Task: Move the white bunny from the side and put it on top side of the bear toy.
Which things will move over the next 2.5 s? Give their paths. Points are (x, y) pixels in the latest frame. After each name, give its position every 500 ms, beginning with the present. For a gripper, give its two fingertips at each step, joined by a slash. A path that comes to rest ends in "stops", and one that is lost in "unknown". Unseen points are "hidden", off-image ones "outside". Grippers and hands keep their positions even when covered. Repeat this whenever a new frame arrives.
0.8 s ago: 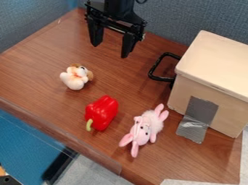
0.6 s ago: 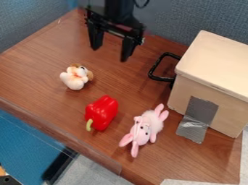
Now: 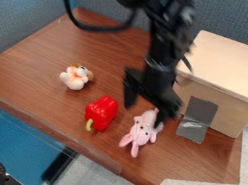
pink and white plush bunny: (145, 129) (146, 132) (149, 110) (137, 37) (106, 30) (90, 43)
black robot gripper: (127, 108)/(155, 127) (131, 124)/(153, 142) (138, 111)/(155, 125) (127, 38)/(146, 46) (98, 34)/(112, 39) (83, 46)/(96, 51)

